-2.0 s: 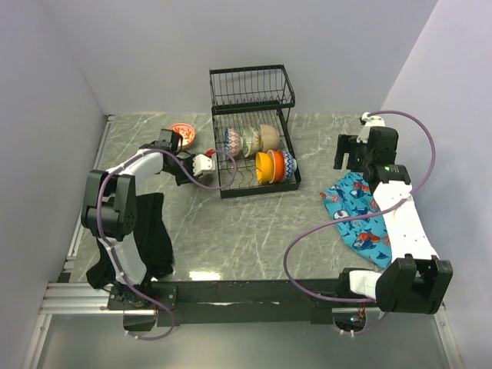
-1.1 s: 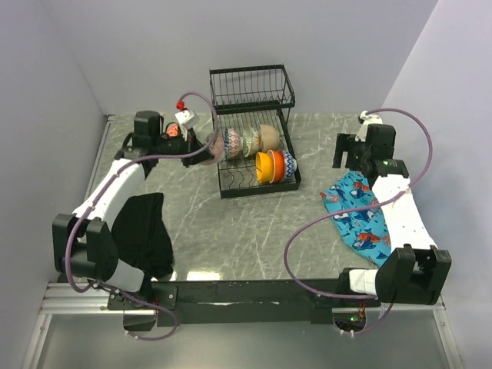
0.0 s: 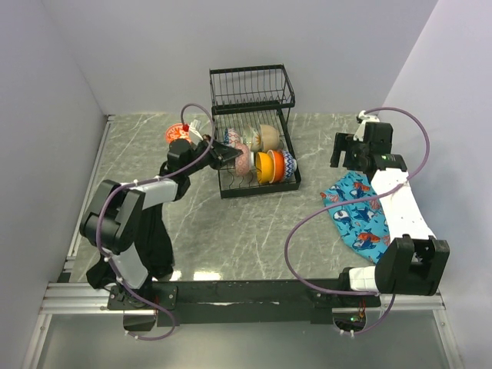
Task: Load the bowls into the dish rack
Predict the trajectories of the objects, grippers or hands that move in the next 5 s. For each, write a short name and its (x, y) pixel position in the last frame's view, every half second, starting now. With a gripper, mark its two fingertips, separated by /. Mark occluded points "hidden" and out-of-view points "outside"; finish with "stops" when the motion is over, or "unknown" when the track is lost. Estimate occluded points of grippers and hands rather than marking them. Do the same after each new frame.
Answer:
pink patterned bowl: (243, 159) (248, 165) (254, 165) stops
robot's left gripper: (241, 152)/(241, 152) (246, 156)/(246, 156) (251, 154)/(251, 154) (253, 157)/(253, 157) (254, 158)/(255, 154) (256, 158)/(258, 153) (251, 161)/(255, 156) (211, 130)/(217, 130) (163, 123)/(168, 133) (176, 138)/(177, 149) (179, 144)/(180, 151)

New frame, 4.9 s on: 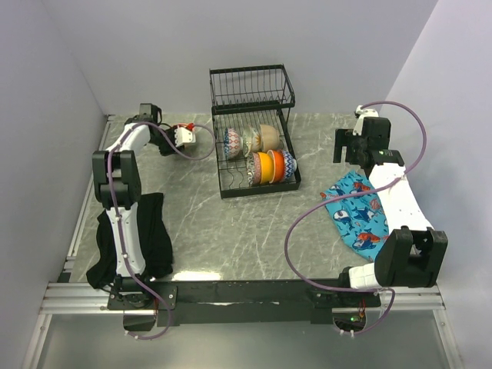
orange and white patterned bowl: (181, 135) (179, 132) (182, 135) (212, 150) (227, 155) (230, 157) (234, 162) (240, 163) (243, 165) (246, 168) (246, 170)
robot's left gripper: (179, 144)/(180, 153) (179, 148)/(179, 148) (184, 150)/(184, 150) (221, 167)/(221, 167) (228, 153)/(228, 153) (229, 151)/(229, 151) (232, 154)/(233, 154) (239, 156)/(239, 156) (245, 156)/(245, 156) (246, 159)/(246, 159) (246, 160)/(247, 156)
robot's right gripper: (337, 155)/(363, 155) (337, 155)/(363, 155) (338, 156)/(364, 156) (332, 152)/(357, 156) (333, 159)/(358, 165) (335, 167)/(361, 171) (336, 169)/(361, 172) (337, 171)/(362, 173) stops

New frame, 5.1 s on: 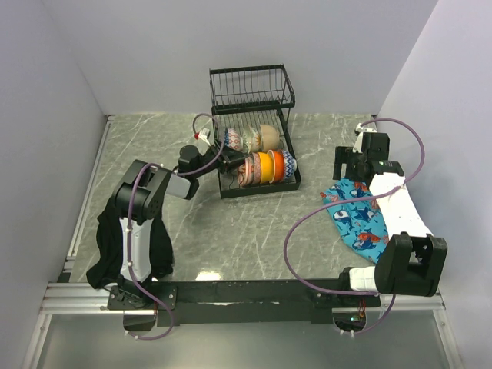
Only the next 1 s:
robot's left gripper: (246, 160)/(248, 155) (236, 156)/(240, 150) (202, 135)/(217, 139)

